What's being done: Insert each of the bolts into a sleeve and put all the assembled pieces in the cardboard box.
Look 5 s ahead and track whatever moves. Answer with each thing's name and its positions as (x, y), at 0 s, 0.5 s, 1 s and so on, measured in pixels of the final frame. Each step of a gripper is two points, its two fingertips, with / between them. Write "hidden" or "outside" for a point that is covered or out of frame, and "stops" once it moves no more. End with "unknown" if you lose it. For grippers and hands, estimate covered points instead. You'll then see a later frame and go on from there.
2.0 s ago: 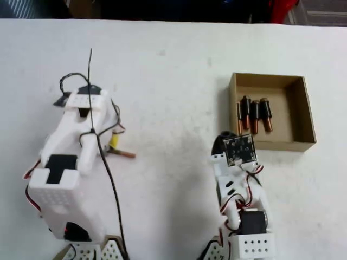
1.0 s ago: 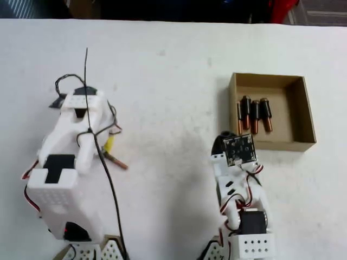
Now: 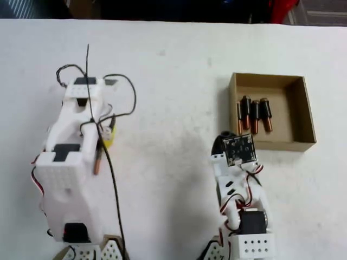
copper bolt: (98, 159) (97, 157) (98, 156) (98, 155) (99, 154) (98, 151) (98, 150) hidden hidden hidden hidden
black sleeve: (226, 138) (226, 138) (226, 138) (226, 138) (226, 138) (226, 138) (226, 138) (226, 138) (215, 140) (181, 150) (158, 148)
left gripper: (93, 148)/(104, 150) (93, 146)/(103, 150) (95, 146)/(103, 150) (95, 146)/(103, 150) (96, 145)/(104, 148) (96, 143)/(104, 146) (96, 141)/(105, 145) (99, 128)/(108, 133) (90, 117)/(98, 123) (80, 115)/(89, 119) (83, 107)/(92, 110)
right gripper: (219, 136)/(230, 133) (219, 136)/(230, 133) (219, 136)/(230, 133) (219, 136)/(230, 133) (219, 136)/(230, 133) (219, 136)/(230, 133) (219, 136)/(230, 133) (219, 136)/(230, 133) (208, 139)/(219, 135) (173, 149)/(184, 142) (149, 148)/(161, 139)

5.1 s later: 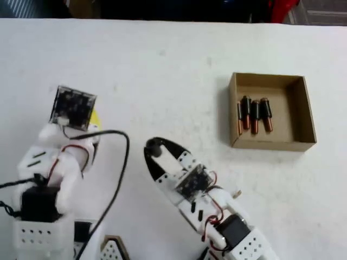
copper bolt: hidden (98, 101) (115, 104) (132, 108) (143, 109) (149, 111) (151, 116) (152, 122) (153, 130) (154, 135) (154, 138)
left gripper: (84, 106)/(94, 107) (92, 100)/(106, 102) (109, 103)/(123, 106) (126, 107)/(140, 110) (136, 108)/(151, 112) (142, 110)/(157, 115) (144, 115)/(158, 119) (145, 122)/(159, 125) (147, 129)/(161, 133) (144, 130)/(164, 136) (136, 125)/(167, 135)

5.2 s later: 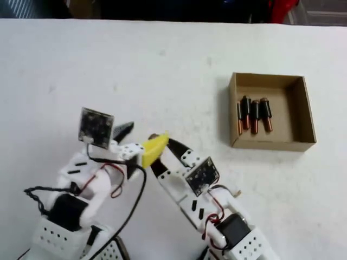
copper bolt: (154, 140) (175, 133) (197, 126) (219, 119) (236, 104) (252, 87) (256, 79) hidden hidden hidden hidden
black sleeve: (156, 147) (177, 140) (197, 134) (217, 127) (235, 112) (250, 95) (254, 84) hidden hidden hidden (274, 108)
left gripper: (133, 123)/(168, 135) (108, 125)/(136, 134) (84, 127)/(103, 132) (59, 128)/(70, 131) (69, 137)/(80, 139) (79, 144)/(89, 147) (85, 152)/(95, 153) (87, 161)/(95, 162) stops
right gripper: (150, 146)/(162, 137) (170, 138)/(183, 131) (190, 129)/(204, 125) (210, 121)/(225, 119) (228, 106)/(243, 105) (244, 90)/(258, 90) (252, 86)/(265, 87) (266, 98)/(277, 99) (270, 106)/(281, 108) (269, 107)/(280, 107) (269, 106)/(281, 104)

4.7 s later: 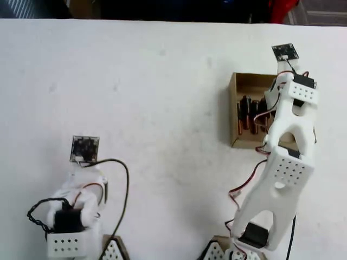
left gripper: (88, 163)/(96, 164) (88, 163)/(96, 164) (88, 163)/(96, 164) (92, 164)/(100, 166) stops
right gripper: (268, 107)/(280, 107) (269, 105)/(282, 103) (258, 84)/(272, 80) (254, 76)/(265, 73) (249, 93)/(258, 91) (246, 132)/(254, 130) (240, 143)/(247, 141) (230, 147)/(236, 146) (233, 155)/(239, 154) (230, 150)/(236, 149) (223, 156)/(229, 154)

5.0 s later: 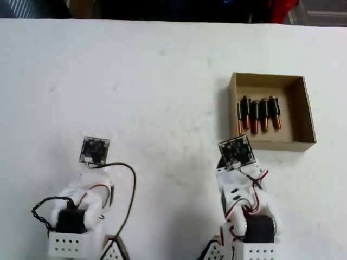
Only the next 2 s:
right gripper: (223, 156)/(229, 154) (221, 161)/(227, 160) (221, 172)/(227, 170) (222, 174)/(228, 173) (223, 176)/(229, 176)

